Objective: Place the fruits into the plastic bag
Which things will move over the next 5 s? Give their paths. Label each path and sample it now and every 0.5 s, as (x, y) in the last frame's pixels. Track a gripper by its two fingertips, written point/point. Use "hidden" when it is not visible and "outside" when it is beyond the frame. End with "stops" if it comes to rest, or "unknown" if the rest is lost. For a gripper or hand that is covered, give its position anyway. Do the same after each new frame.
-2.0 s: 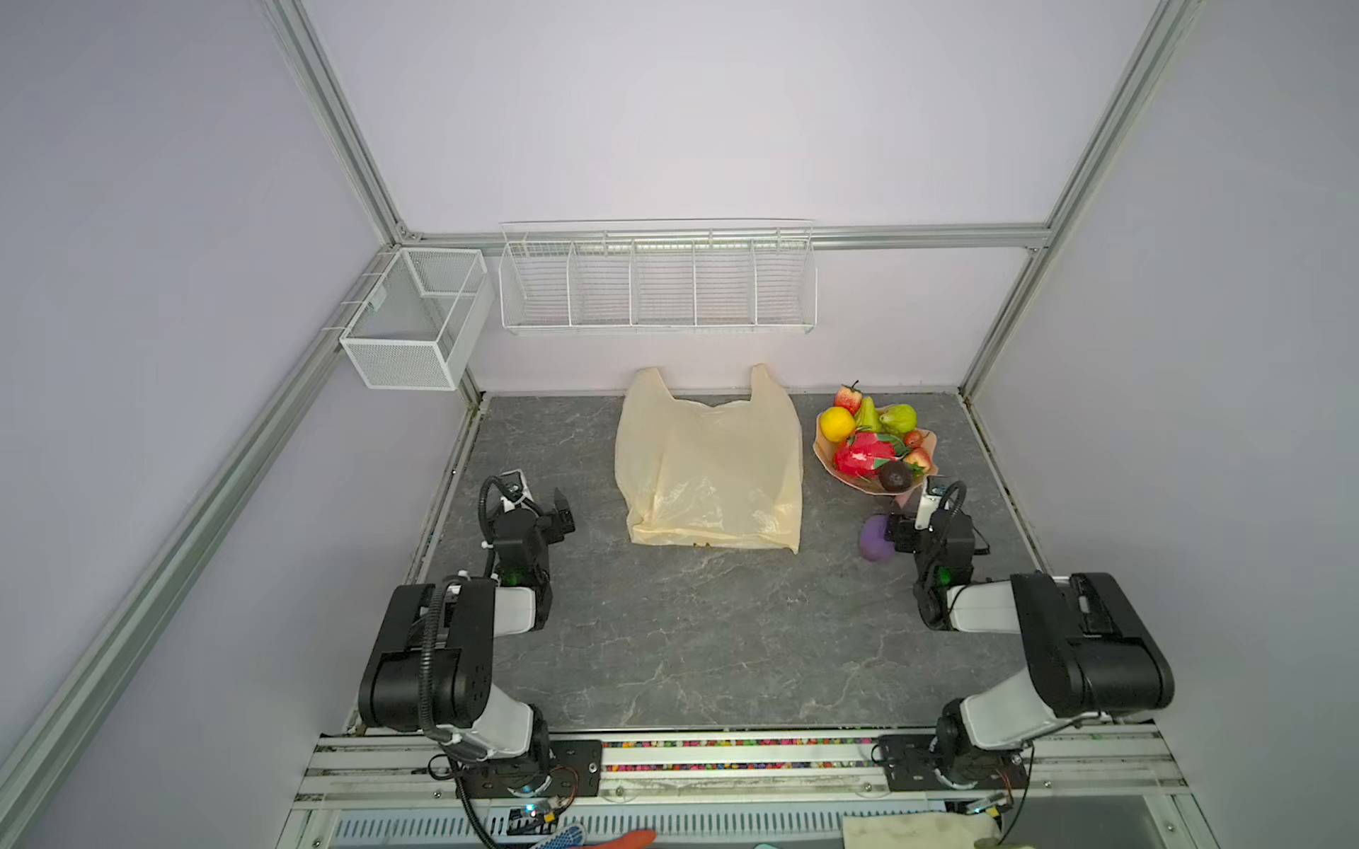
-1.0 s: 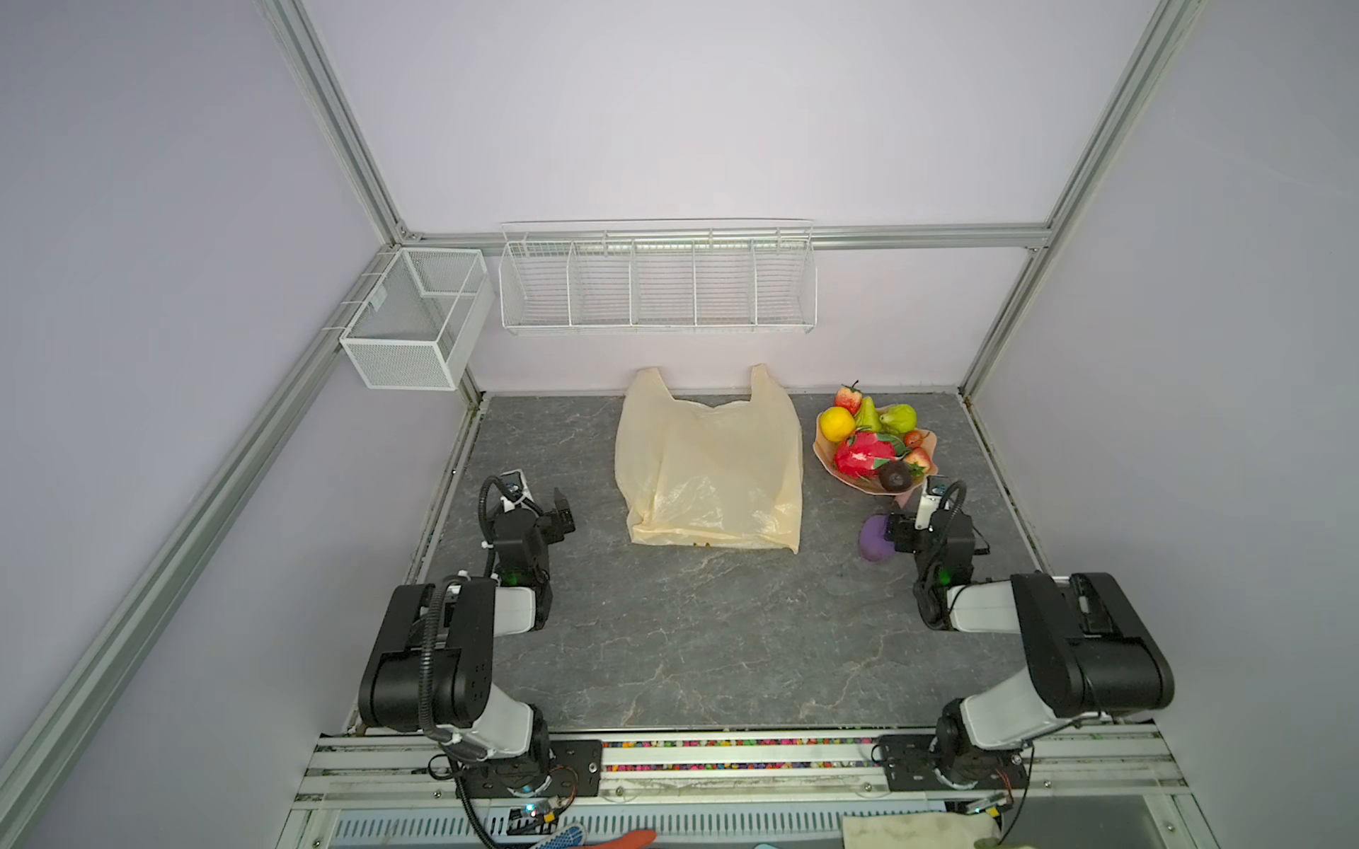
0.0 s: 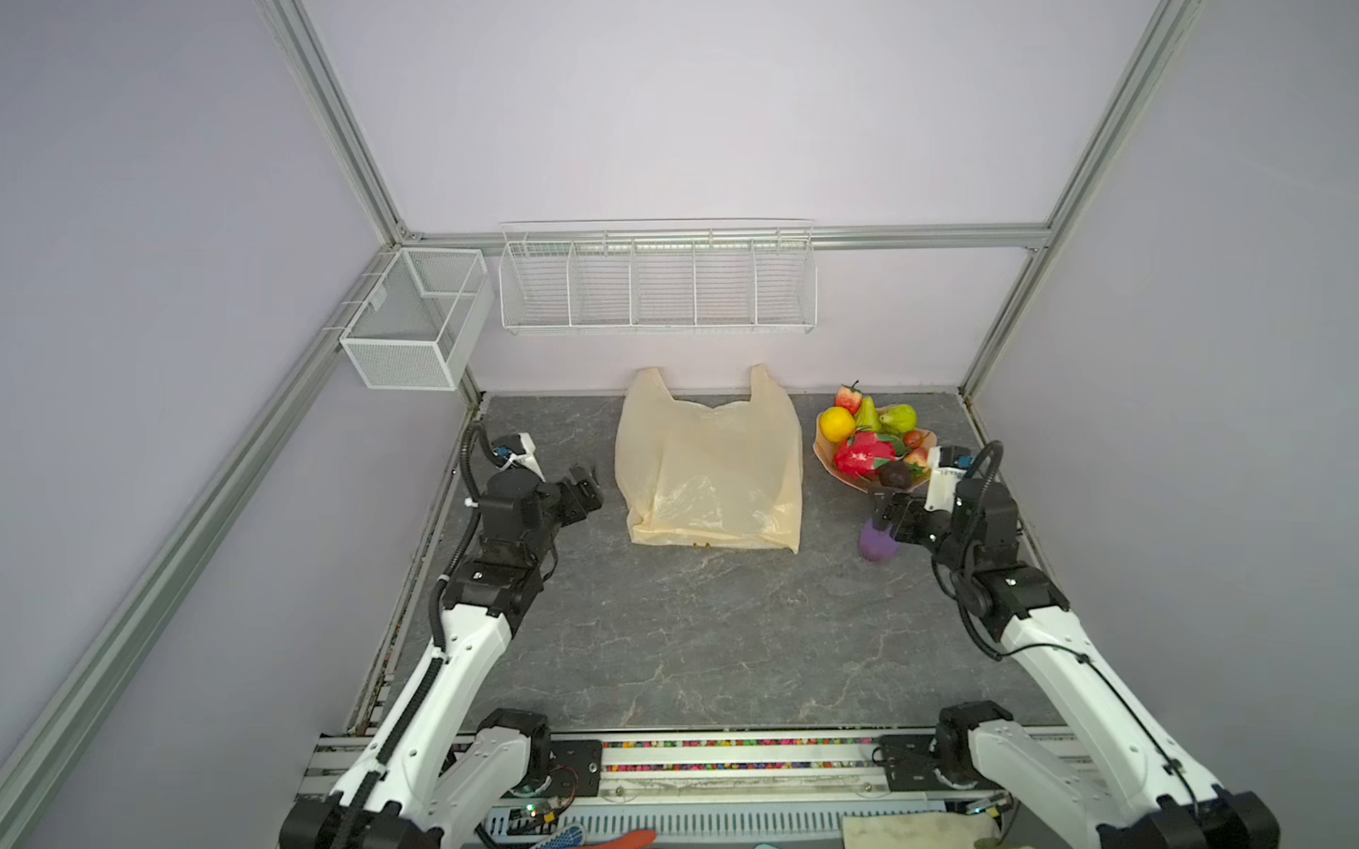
beige plastic bag: (709, 469) (709, 469) (709, 469) (707, 474) (708, 481) (698, 493) (696, 497) (694, 499) (686, 503) (672, 525) (669, 526)
robot's left gripper: (544, 484)/(592, 465) (614, 543)/(638, 522) (633, 533)/(648, 516) (641, 540)/(643, 538) (641, 538)/(642, 537) (606, 529)/(608, 528) (605, 532)/(607, 531) (600, 538)/(602, 537) (574, 485)/(577, 483) (545, 520)/(576, 481) (608, 635)/(624, 590)
robot's right gripper: (870, 489)/(914, 497) (798, 542)/(837, 552) (788, 542)/(819, 553) (791, 532)/(806, 539) (804, 545)/(806, 546) (820, 561)/(822, 563) (773, 502)/(809, 518) (782, 511)/(786, 513) (771, 554)/(773, 555) (742, 583)/(746, 589) (740, 583)/(744, 590)

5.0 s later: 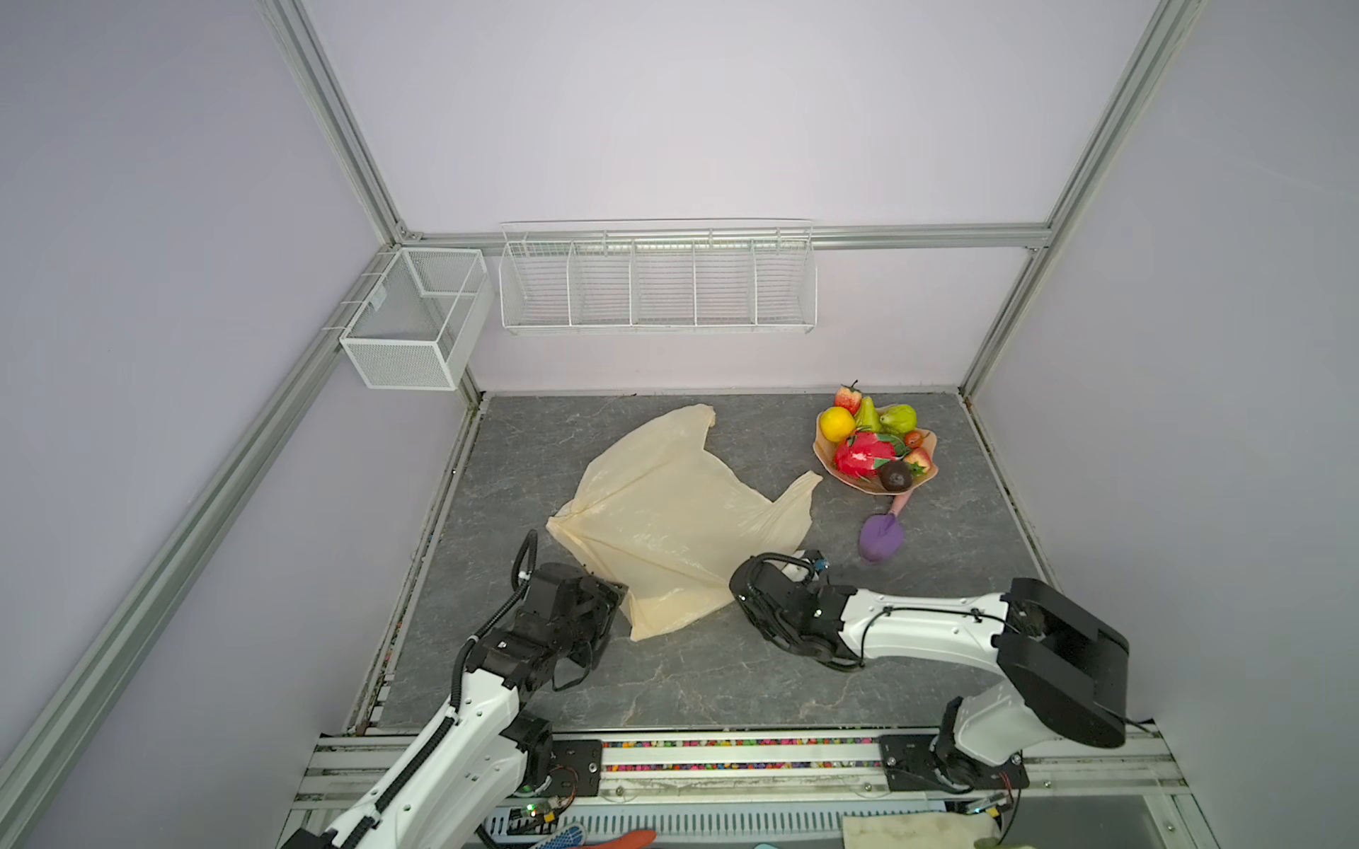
beige plastic bag: (669, 526) (673, 520) (656, 518) (641, 539) (639, 543) (648, 547) (660, 541) (654, 551) stops
robot's left gripper: (608, 635)/(624, 590) (648, 615)/(652, 605) (617, 605)/(619, 603) (588, 630)/(590, 629) (581, 635)/(583, 634) (580, 638)/(581, 637) (550, 587)/(570, 573) (570, 518)/(607, 489) (675, 507)/(714, 491) (693, 516)/(730, 505) (706, 517)/(708, 517)
robot's right gripper: (740, 583)/(744, 590) (735, 582)/(740, 590) (762, 538)/(798, 572) (732, 463)/(764, 452) (703, 501)/(725, 492) (714, 527)/(718, 526) (730, 534)/(731, 534) (712, 542)/(714, 542) stops

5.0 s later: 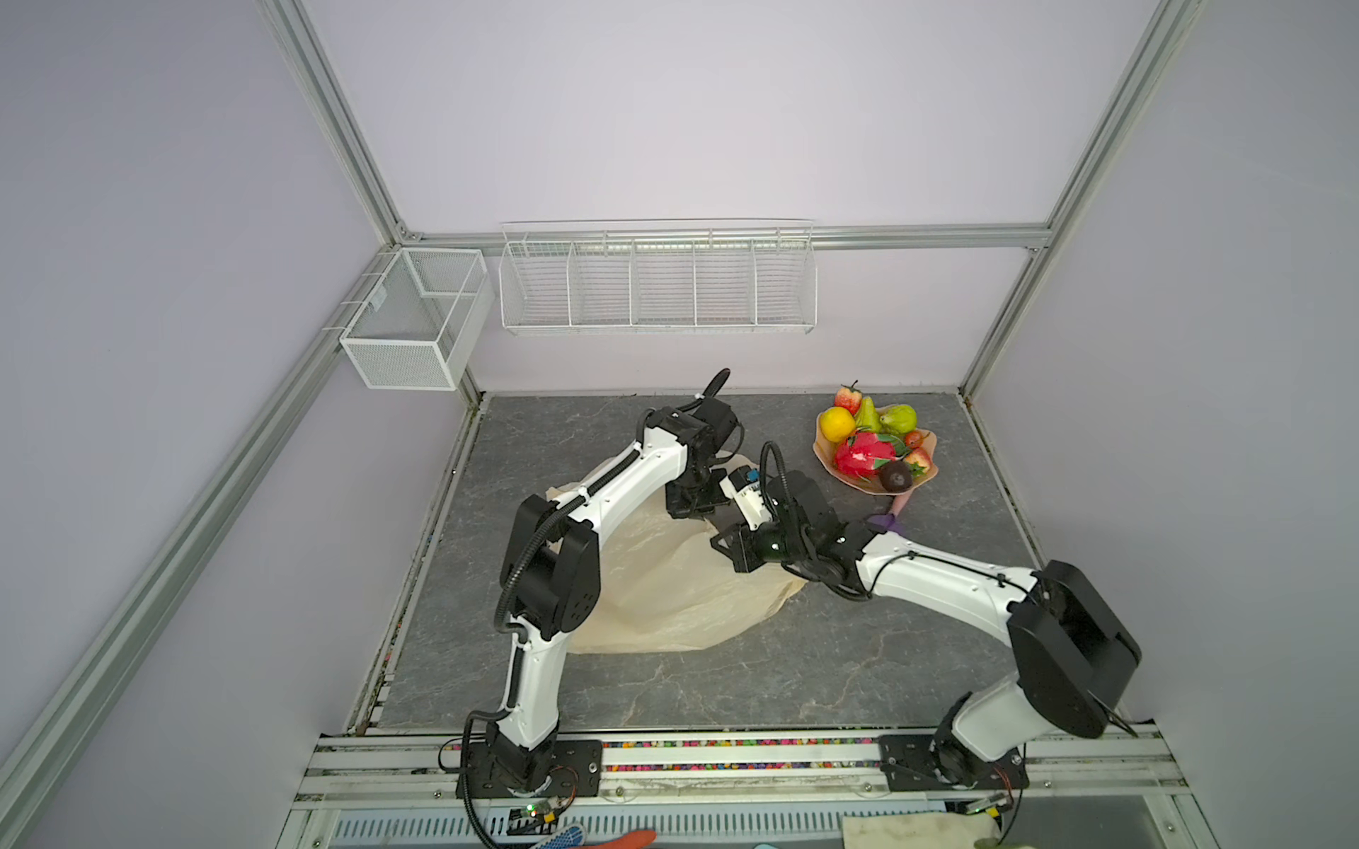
dark purple round fruit: (894, 475) (894, 475) (894, 475) (894, 475) (894, 475) (894, 475) (894, 475) (894, 474) (882, 475) (813, 461) (760, 478)
robot's left gripper: (707, 518)/(709, 517) (698, 491)/(700, 491) stops
robot's right gripper: (710, 544)/(712, 543) (723, 544)/(761, 538) (821, 488)/(867, 500) (895, 469)/(947, 488) (877, 476)/(921, 483) (879, 472)/(916, 476) (882, 477)/(911, 479) (883, 469)/(912, 471) (875, 479)/(903, 489) (805, 451)/(817, 469) (755, 470)/(765, 488)

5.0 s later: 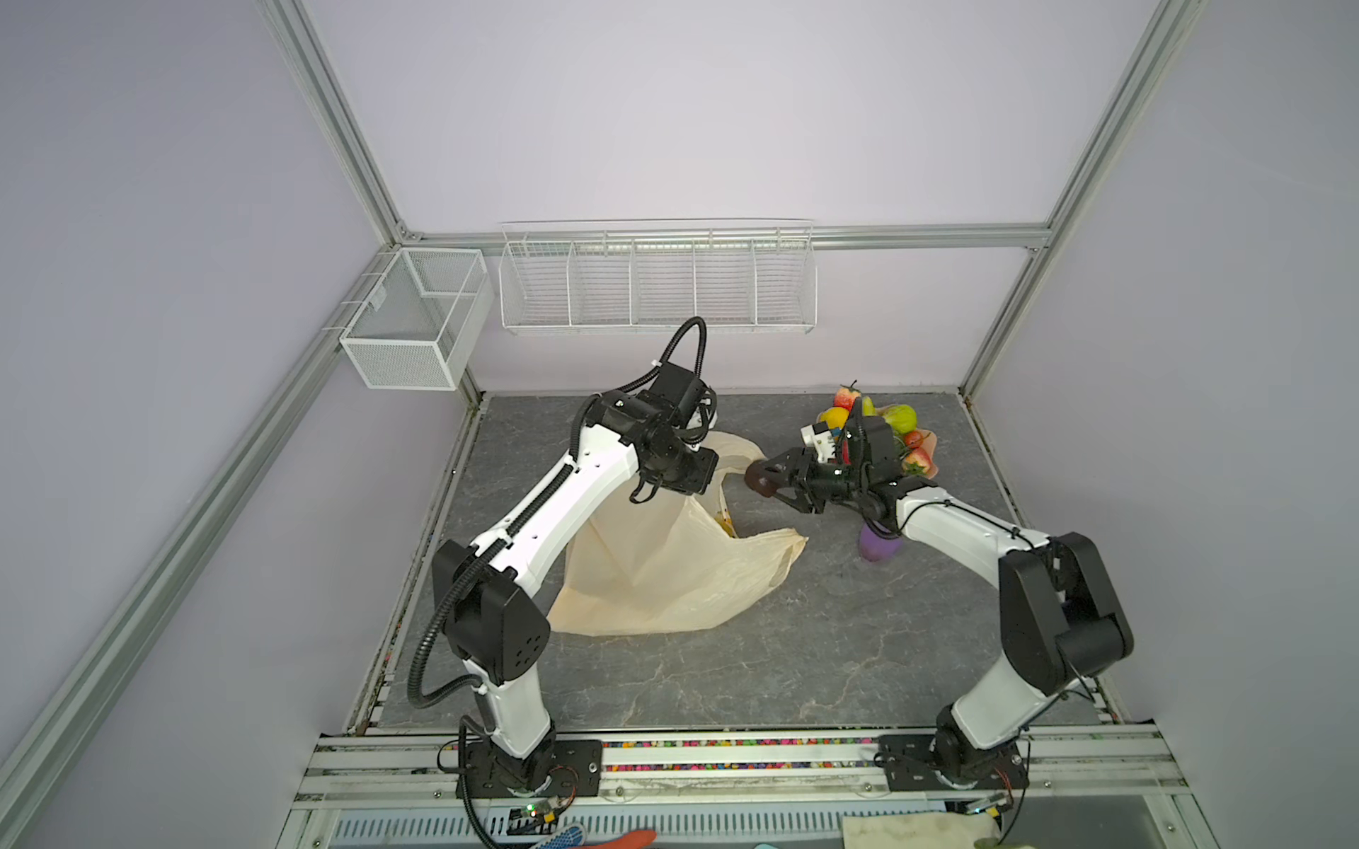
dark purple round fruit: (760, 478) (724, 524) hidden hidden hidden hidden hidden hidden hidden hidden hidden
robot's right gripper: (755, 470)/(766, 488) (715, 518)/(725, 535) (671, 519)/(679, 538) (636, 514)/(646, 539) (661, 524)/(680, 557) (720, 518)/(751, 544) (791, 485)/(829, 508) (834, 448)/(880, 458) (852, 392)/(895, 397) (854, 389)/(892, 396) (842, 390)/(877, 397)

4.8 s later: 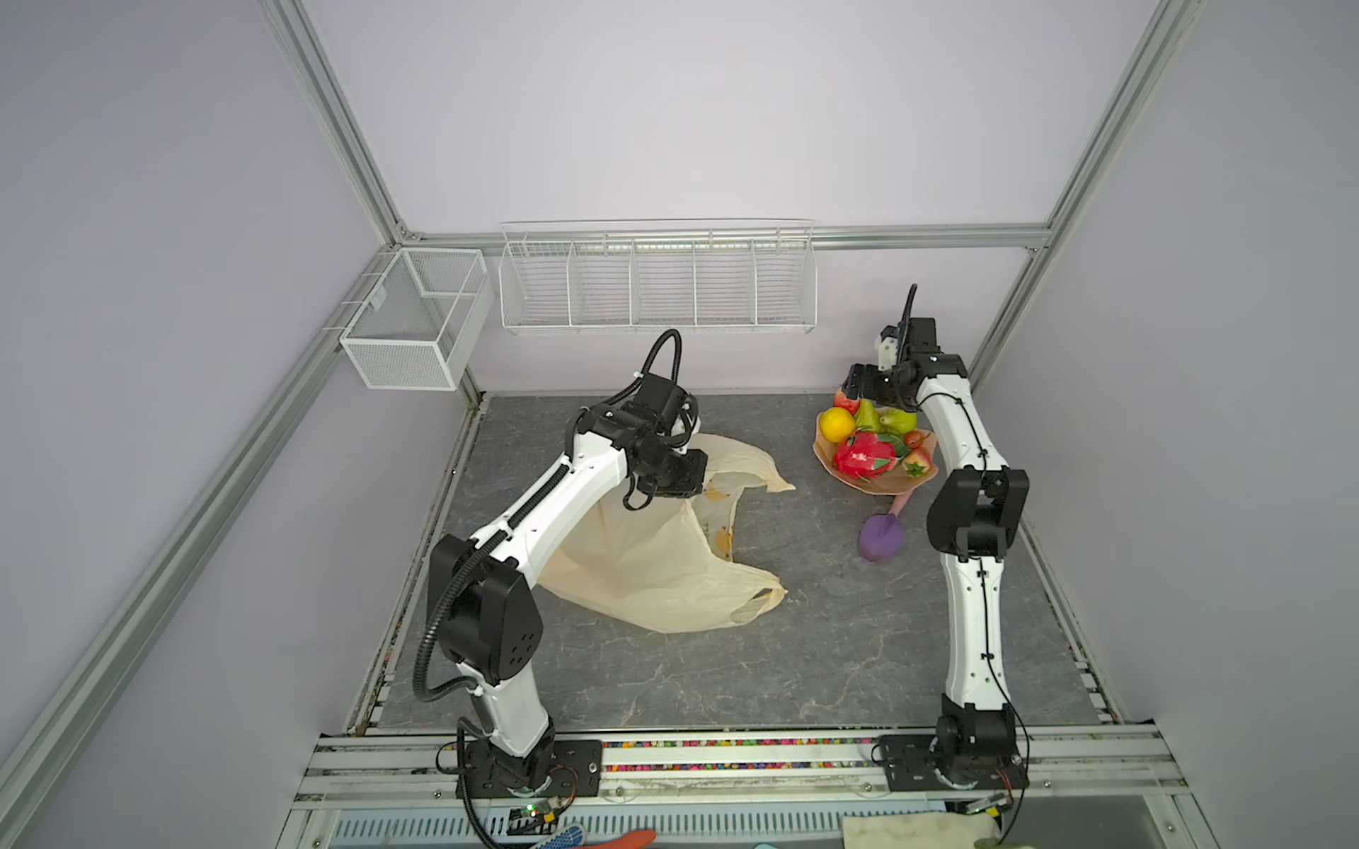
red apple: (847, 399) (847, 399) (847, 399) (846, 399) (845, 399) (848, 398) (854, 382) (842, 402) (815, 454) (788, 506) (727, 521)
robot's right gripper: (845, 388)/(880, 395) (839, 385)/(873, 392) (833, 389)/(870, 396) (835, 389)/(865, 394) (834, 395)/(860, 399) (837, 396)/(857, 399) (848, 367)/(868, 371) (858, 383)/(877, 390) (833, 461)/(846, 477) (804, 501)/(815, 519) (720, 511)/(731, 528)

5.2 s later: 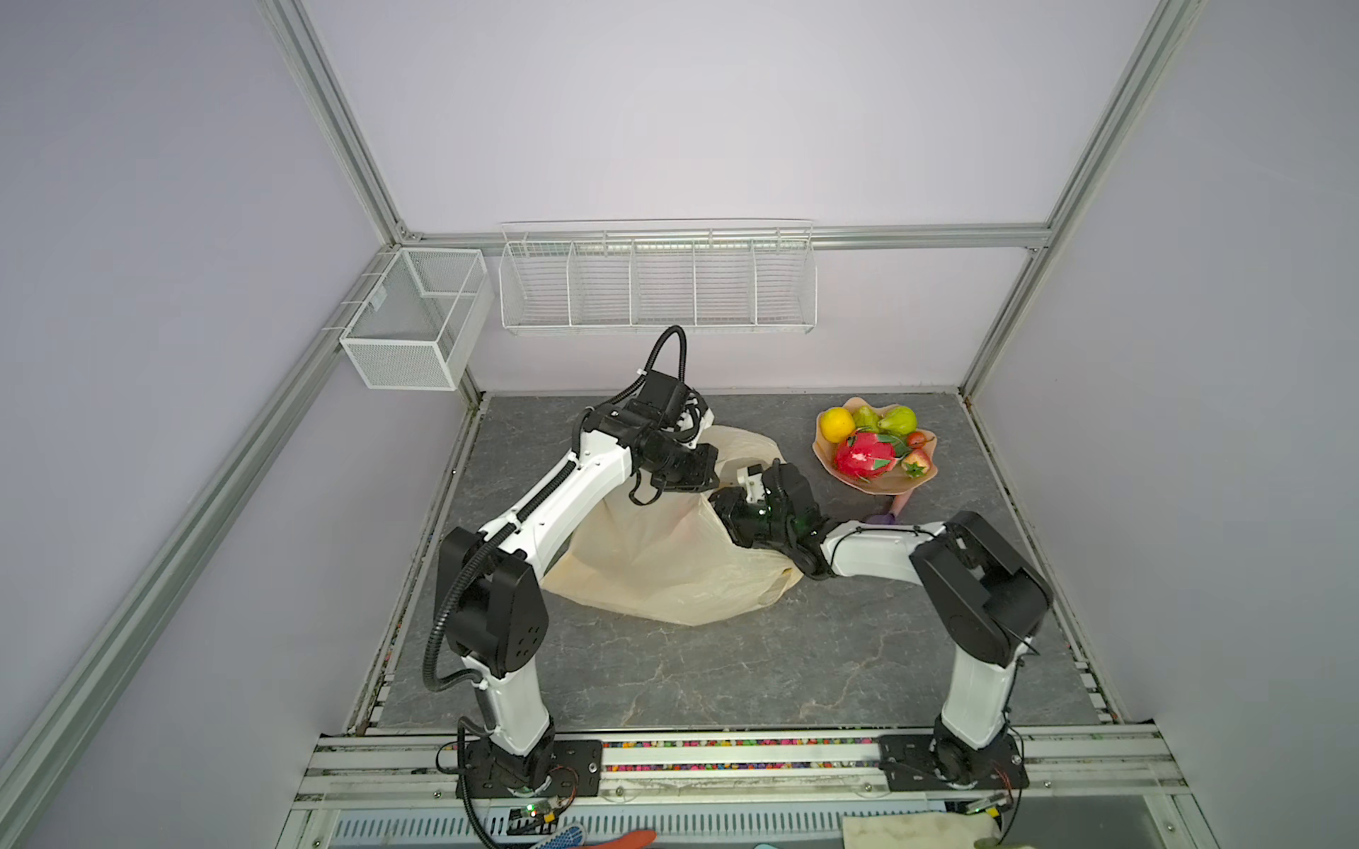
red apple: (694, 518) (633, 529) (631, 531) (626, 537) stops
robot's right gripper: (689, 507)/(698, 523) (634, 510)/(644, 531) (645, 511)/(663, 548) (687, 522)/(714, 558) (753, 511)/(788, 541) (876, 487)/(918, 517) (922, 472)/(967, 502) (914, 406)/(951, 431) (899, 407)/(932, 429) (885, 407)/(917, 428) (883, 409)/(914, 429)

